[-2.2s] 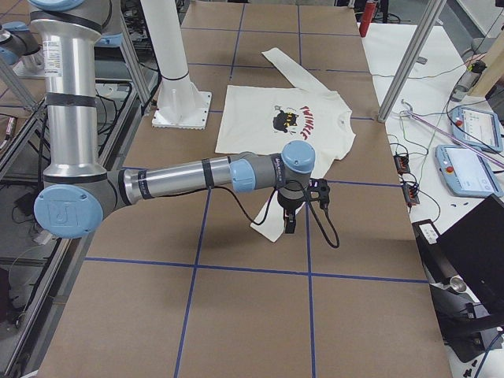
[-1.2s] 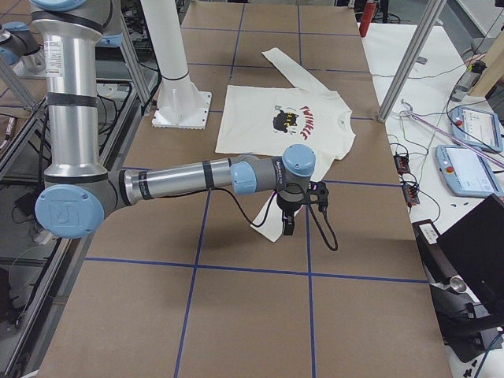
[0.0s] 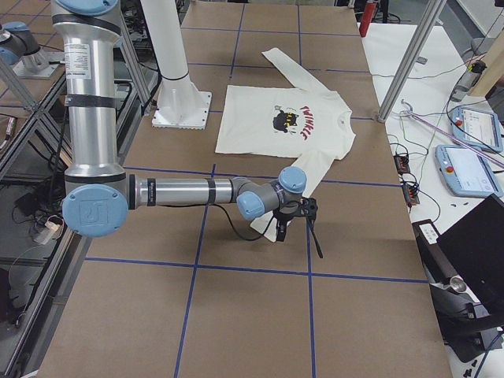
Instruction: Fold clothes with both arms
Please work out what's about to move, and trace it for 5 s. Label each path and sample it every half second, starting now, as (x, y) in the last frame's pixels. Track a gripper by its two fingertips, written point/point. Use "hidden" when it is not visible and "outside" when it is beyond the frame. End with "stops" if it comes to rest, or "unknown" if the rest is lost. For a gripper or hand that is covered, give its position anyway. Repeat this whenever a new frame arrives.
cream long-sleeve shirt: (287, 128) (287, 128) (287, 128) (287, 128) (287, 128) (287, 128) (287, 127) (287, 124) (286, 120) stops
robot's left gripper: outside outside outside outside outside outside outside outside outside outside (279, 16)/(278, 20)
robot's right gripper: (280, 217)/(278, 238) (279, 229)/(275, 248) (278, 231)/(275, 249) (277, 230)/(274, 248) (275, 236)/(274, 244) (274, 232)/(274, 232) (285, 171)/(285, 171) (301, 95)/(301, 95) (296, 73)/(296, 73) (289, 64)/(288, 68) (294, 64)/(287, 79)

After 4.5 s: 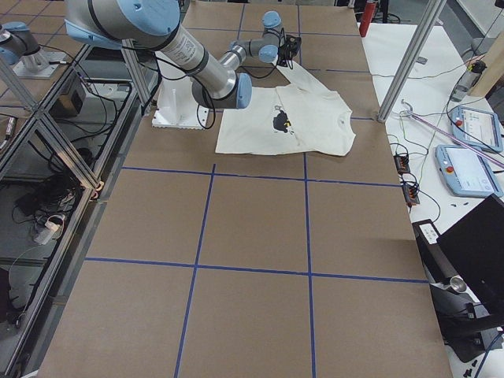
robot's left gripper: outside/(279, 1) (279, 18)/(278, 22) (275, 35)/(276, 39) (275, 40)/(276, 45) (277, 43)/(278, 47) (276, 46)/(276, 50) (275, 49)/(275, 52) (274, 51)/(274, 51) (283, 54)/(283, 54) (294, 89)/(294, 89) (283, 130)/(283, 130)
robot's right gripper: (289, 63)/(287, 67) (295, 66)/(288, 81) (308, 90)/(298, 106) (308, 97)/(298, 114) (307, 97)/(298, 114) (307, 98)/(298, 115) (307, 97)/(297, 114) (306, 97)/(297, 114) (308, 109)/(299, 127) (309, 133)/(302, 154) (309, 138)/(302, 159)

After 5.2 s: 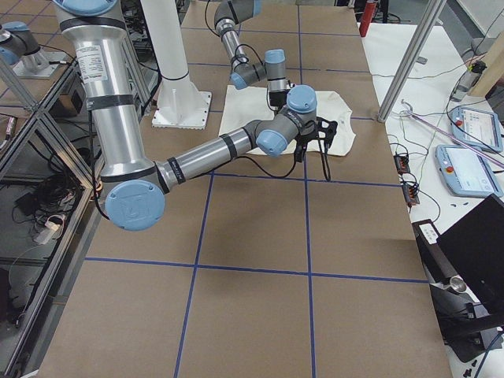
robot's left gripper: (282, 135)/(282, 135) (270, 111)/(274, 112) (266, 76)/(269, 77) (269, 73)/(272, 74) (270, 74)/(272, 76) (270, 75)/(272, 77) (270, 76)/(272, 78) (269, 77)/(272, 79) (254, 76)/(259, 81) (230, 78)/(234, 85) (225, 81)/(229, 87)
robot's right gripper: (308, 138)/(302, 159) (299, 131)/(291, 149) (261, 122)/(251, 137) (238, 135)/(227, 149) (224, 141)/(213, 154) (222, 144)/(212, 156) (222, 148)/(216, 156) (220, 151)/(220, 151) (219, 147)/(219, 147) stops

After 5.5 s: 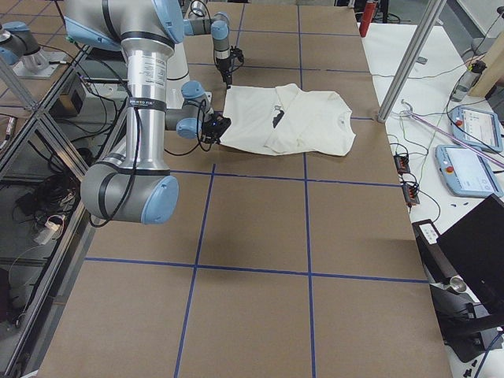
cream long-sleeve shirt: (286, 120) (286, 120) (286, 120) (286, 120) (287, 120) (286, 119) (284, 118) (278, 117) (272, 116) (282, 117) (291, 118)
robot's left gripper: (226, 82)/(229, 88) (226, 83)/(229, 89) (227, 83)/(229, 89) (228, 84)/(230, 88) (228, 85)/(229, 88) (229, 86)/(229, 86) (226, 78)/(226, 78) (221, 63)/(221, 63) (231, 57)/(231, 57) (263, 61)/(263, 61) (293, 68)/(293, 68)
robot's right gripper: (219, 143)/(219, 143) (219, 142)/(219, 143) (219, 141)/(219, 142) (219, 141)/(219, 141) (219, 140)/(219, 140) (219, 137)/(219, 138) (217, 129)/(217, 130) (205, 129)/(205, 129) (215, 127)/(214, 128) (252, 129)/(252, 129) (295, 141)/(294, 142)

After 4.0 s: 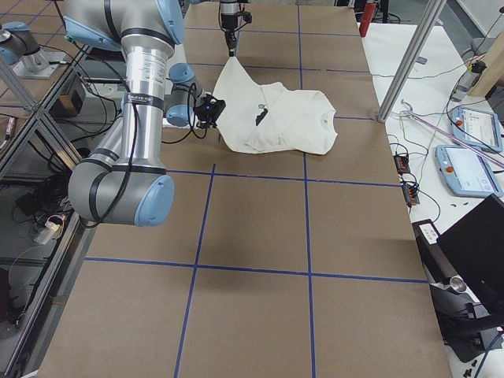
cream long-sleeve shirt: (272, 116) (281, 117) (291, 118) (299, 119) stops
robot's left gripper: (230, 57)/(230, 57) (262, 61)/(262, 61) (292, 68)/(292, 68) (313, 81)/(313, 81) (319, 82)/(319, 82) (319, 80)/(319, 80) (313, 72)/(316, 74) (306, 69)/(309, 71) stops
robot's right gripper: (214, 127)/(214, 128) (251, 128)/(251, 129) (294, 141)/(294, 142) (320, 150)/(320, 151) (324, 150)/(324, 150) (325, 148)/(325, 149) (321, 139)/(317, 147) (293, 138)/(287, 148) (271, 143)/(263, 153) (270, 144)/(262, 154) (274, 145)/(267, 154)

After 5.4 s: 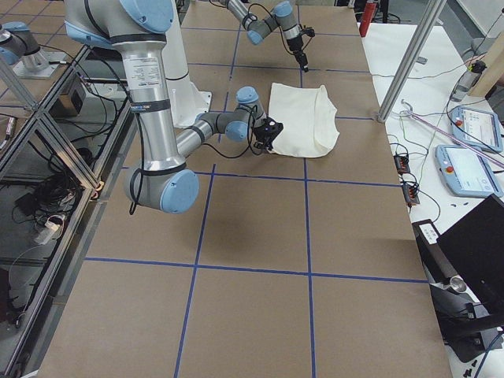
cream long-sleeve shirt: (302, 120) (289, 125) (272, 129) (250, 134) (250, 134) (250, 134) (252, 131) (255, 127) (278, 116) (286, 113) (288, 114)
robot's left gripper: (304, 70)/(307, 72) (304, 69)/(307, 71) (300, 71)/(303, 72) (283, 77)/(287, 78) (267, 88)/(272, 90) (262, 91)/(268, 94) (259, 95)/(262, 97) (270, 89)/(271, 89) (307, 81)/(307, 81) (324, 84)/(327, 86) (302, 67)/(304, 68)
robot's right gripper: (272, 148)/(269, 151) (261, 141)/(261, 142) (221, 130)/(220, 130) (192, 124)/(187, 129) (220, 118)/(207, 131) (242, 120)/(228, 134) (243, 121)/(229, 134) (244, 120)/(230, 133) (247, 120)/(233, 133) (252, 117)/(239, 131) (257, 108)/(249, 123)

